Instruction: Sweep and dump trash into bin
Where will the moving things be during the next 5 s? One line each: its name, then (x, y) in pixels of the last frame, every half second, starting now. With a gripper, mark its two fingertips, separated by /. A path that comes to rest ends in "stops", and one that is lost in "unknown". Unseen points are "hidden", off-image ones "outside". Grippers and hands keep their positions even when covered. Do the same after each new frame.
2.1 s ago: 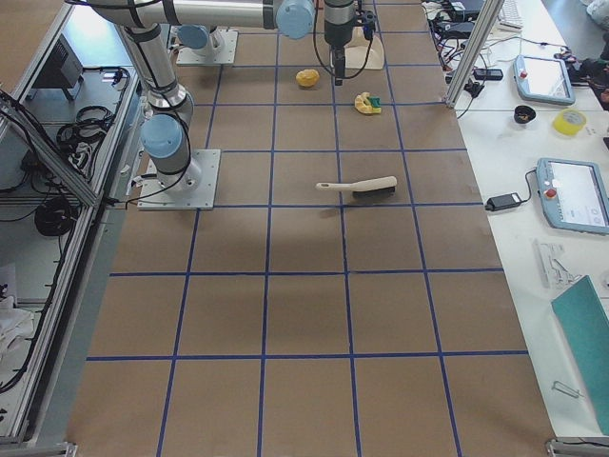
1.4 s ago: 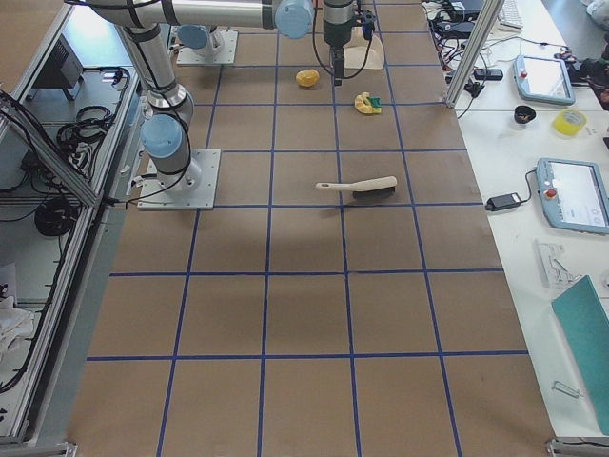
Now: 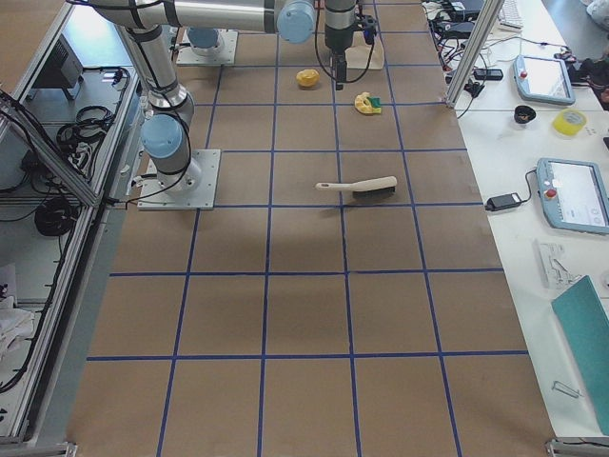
cream hand brush with black bristles: (361, 187) (361, 187) (361, 187) (361, 187) (361, 187) (361, 187) (361, 187) (361, 187) (363, 184) (369, 179) (372, 167)
beige dustpan: (358, 48) (358, 48) (358, 48) (358, 48) (358, 48) (358, 48) (358, 48) (357, 48) (359, 47) (365, 47) (371, 51)
robot's left gripper: outside outside outside/(360, 3) (357, 6)/(376, 8) (351, 13)/(370, 16) (346, 16)/(363, 20) (351, 19)/(364, 22) (357, 22)/(363, 24) (355, 19)/(362, 20) (358, 13)/(365, 14) (362, 21)/(369, 21)
robot's right gripper: (336, 71)/(339, 90) (340, 95)/(346, 115) (336, 138)/(344, 161) (333, 157)/(340, 180) (331, 169)/(338, 191) (333, 177)/(340, 197) (332, 180)/(337, 197) (331, 186)/(334, 197) (329, 187)/(331, 196) (333, 186)/(334, 192) (343, 172)/(344, 178)

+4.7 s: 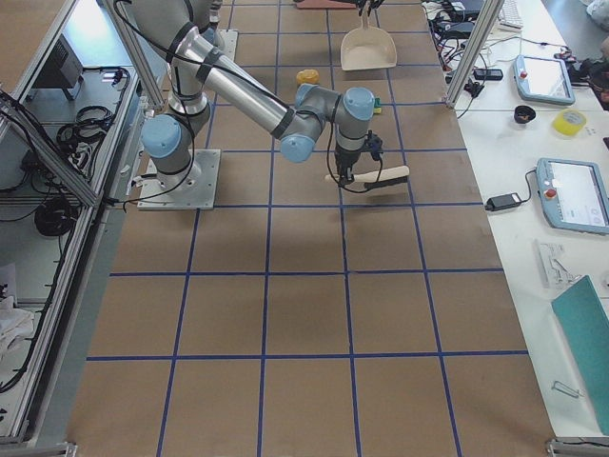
cream hand brush with black bristles: (372, 177) (372, 157) (372, 139) (371, 126) (370, 112) (362, 102) (354, 92) (359, 95) (365, 100) (366, 103) (356, 101)
beige dustpan: (368, 47) (373, 55) (375, 62) (371, 68) (367, 75) (365, 78) (362, 81) (361, 83) (360, 85) (357, 79) (350, 60)
yellow curved pastry: (365, 104) (365, 104) (365, 104) (365, 104) (365, 103) (363, 95) (360, 87) (358, 88) (357, 90) (356, 91) hidden
green and yellow sponge: (374, 103) (374, 103) (374, 103) (374, 103) (374, 102) (369, 93) (364, 85) (364, 85) (364, 87) (364, 89) hidden
robot's left gripper: (361, 17)/(367, 17) (363, 25)/(370, 25) (363, 31)/(370, 31) (361, 36)/(368, 36) (355, 45)/(362, 45) (355, 47)/(362, 48) (355, 51)/(362, 52) (357, 59)/(364, 61) (357, 61)/(365, 63) (358, 55)/(365, 56) (354, 34)/(362, 35)
robot's right gripper: (339, 181)/(341, 187) (343, 158)/(344, 164) (340, 135)/(341, 140) (338, 116)/(338, 121) (340, 106)/(340, 111) (332, 97)/(332, 102) (325, 86)/(324, 91) (326, 82)/(325, 86) (329, 93)/(329, 97) (344, 108)/(345, 112) (343, 114)/(343, 119)

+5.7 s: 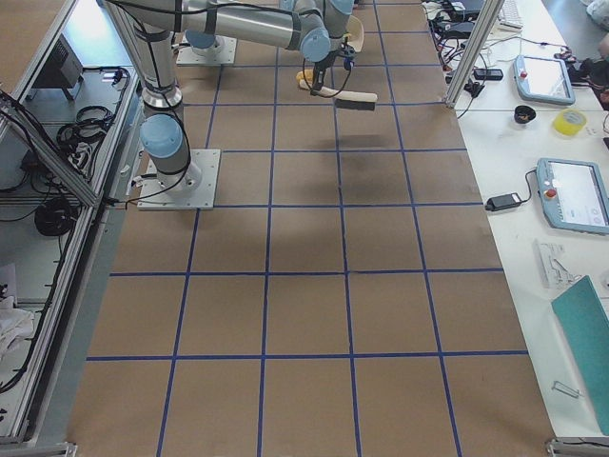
cream hand brush with black bristles: (343, 97) (330, 94) (319, 91) (311, 88) (302, 85) (297, 81) (301, 74) (306, 75) (312, 77) (319, 81) (336, 104)
beige dustpan: (339, 32) (330, 39) (322, 45) (319, 51) (316, 57) (314, 63) (315, 66) (318, 62) (321, 58) (324, 53) (329, 35)
orange-yellow bread roll: (307, 78) (307, 78) (307, 77) (307, 76) (307, 74) (306, 71) (302, 67) (306, 61) (309, 56) (312, 49) (318, 33)
yellow curved pastry: hidden hidden hidden hidden hidden (308, 66) (311, 66) (317, 64) (322, 61) (328, 58) (333, 41)
green and yellow sponge: hidden hidden (328, 46) (324, 52) (321, 59) (319, 65) (322, 67) (328, 64) (333, 61) (338, 57) (343, 40)
robot's left gripper: (337, 6)/(344, 7) (325, 8)/(332, 9) (322, 17)/(328, 17) (319, 24)/(326, 25) (311, 33)/(318, 34) (311, 36)/(318, 37) (314, 41)/(321, 42) (315, 46)/(322, 47) (316, 46)/(323, 48) (326, 30)/(333, 32) (333, 13)/(340, 15)
robot's right gripper: (314, 91)/(313, 96) (299, 87)/(298, 91) (288, 86)/(287, 90) (276, 85)/(275, 89) (267, 78)/(267, 82) (270, 73)/(269, 77) (274, 63)/(273, 68) (279, 61)/(278, 65) (276, 56)/(274, 60) (290, 69)/(288, 73) (316, 100)/(315, 104)

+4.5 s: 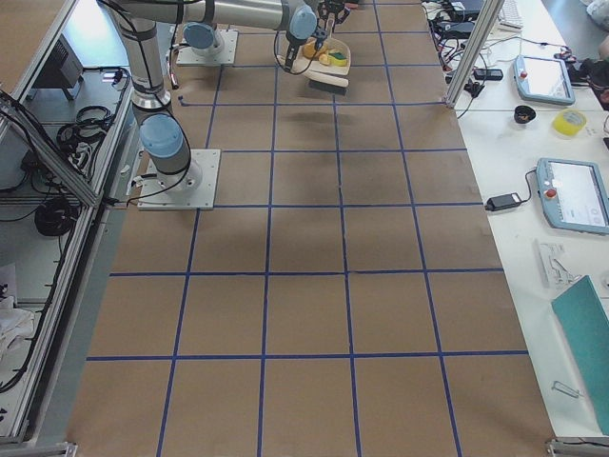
cream hand brush with black bristles: (318, 79) (335, 102) (352, 125) (366, 148) (371, 170) (372, 181) (372, 186) stops
beige dustpan: (324, 54) (329, 37) (334, 19) (338, 5) hidden hidden hidden hidden hidden hidden hidden
orange-yellow bread roll: (312, 50) (318, 34) (323, 18) (327, 6) hidden hidden hidden hidden hidden hidden hidden
yellow curved pastry: (327, 59) (333, 42) (338, 26) (343, 12) hidden hidden hidden hidden hidden hidden hidden
green and yellow sponge: (338, 58) (343, 41) (348, 25) (352, 11) hidden hidden hidden hidden hidden hidden hidden
robot's left gripper: (326, 31)/(333, 33) (333, 14)/(340, 16) (338, 1)/(345, 2) outside outside outside outside outside outside outside outside
robot's right gripper: (288, 67)/(286, 71) (315, 97)/(314, 102) (329, 123)/(329, 128) (336, 149)/(337, 154) (339, 168)/(339, 174) (341, 180)/(341, 186) (337, 184)/(338, 190) stops

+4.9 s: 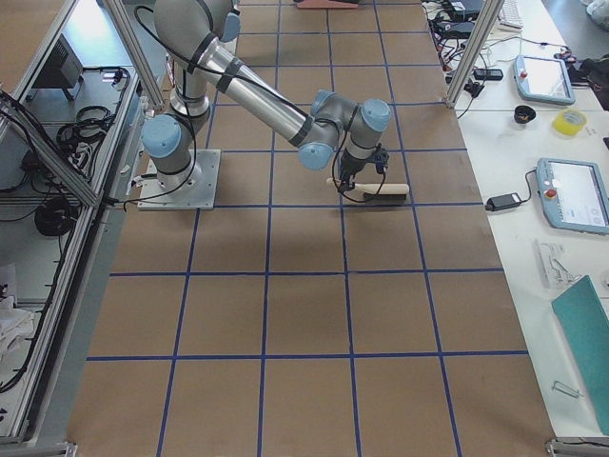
beige dustpan: hidden hidden hidden hidden hidden hidden (369, 15) (368, 23) (367, 33) (367, 42) (364, 45)
robot's left gripper: outside outside outside outside outside outside outside (368, 3)/(374, 4) (363, 14)/(369, 15) (359, 18)/(366, 19) (359, 19)/(365, 20)
robot's right gripper: (340, 186)/(340, 192) (340, 183)/(341, 195) (344, 176)/(344, 191) (347, 150)/(348, 168) (342, 115)/(342, 135) (339, 92)/(340, 113) (335, 82)/(337, 103) (328, 75)/(330, 96) (328, 73)/(330, 93) stops

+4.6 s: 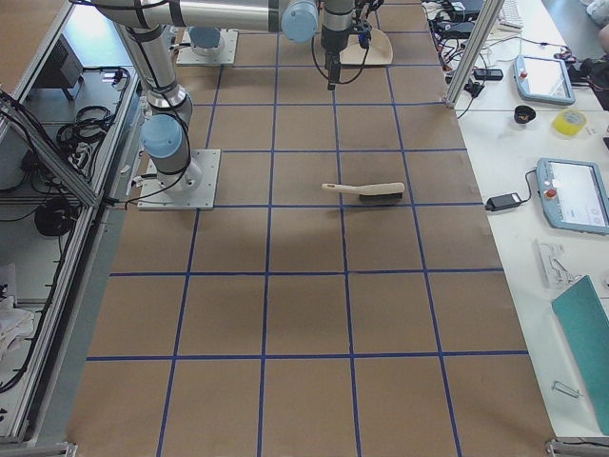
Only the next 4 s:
robot's left gripper: (359, 18)/(366, 19) (358, 19)/(365, 20) (357, 20)/(363, 21) (353, 16)/(369, 18) (356, 6)/(375, 8) outside outside outside outside

